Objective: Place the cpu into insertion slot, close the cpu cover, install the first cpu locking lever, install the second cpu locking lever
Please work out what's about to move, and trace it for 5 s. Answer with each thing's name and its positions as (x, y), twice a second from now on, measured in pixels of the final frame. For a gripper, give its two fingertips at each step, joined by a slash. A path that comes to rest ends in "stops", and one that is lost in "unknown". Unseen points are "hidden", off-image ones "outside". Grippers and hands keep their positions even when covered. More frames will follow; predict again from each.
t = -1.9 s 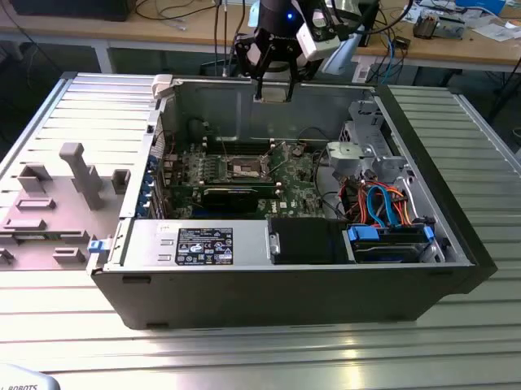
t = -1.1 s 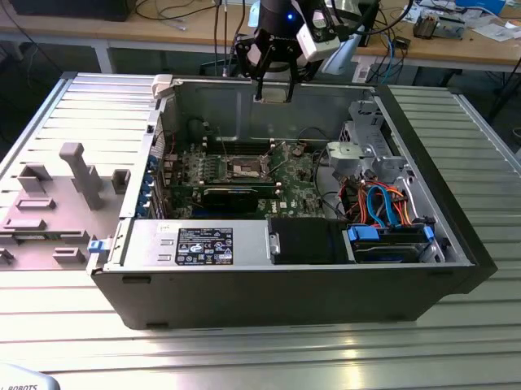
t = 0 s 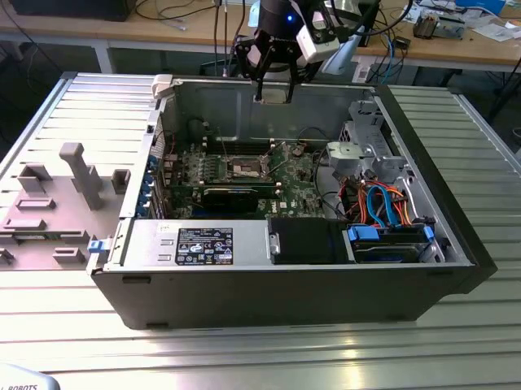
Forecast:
silver CPU chip: (273, 97) (273, 97) (273, 97) (273, 98) (273, 100) (273, 101) (273, 105) (274, 106) stops
gripper: (286, 101)/(260, 99) (286, 101)/(260, 100) (286, 102)/(260, 100) (286, 103)/(260, 102) (285, 104)/(260, 102) (285, 105)/(260, 104) (286, 110)/(261, 108) (286, 110)/(260, 109) (286, 113)/(260, 111) stops

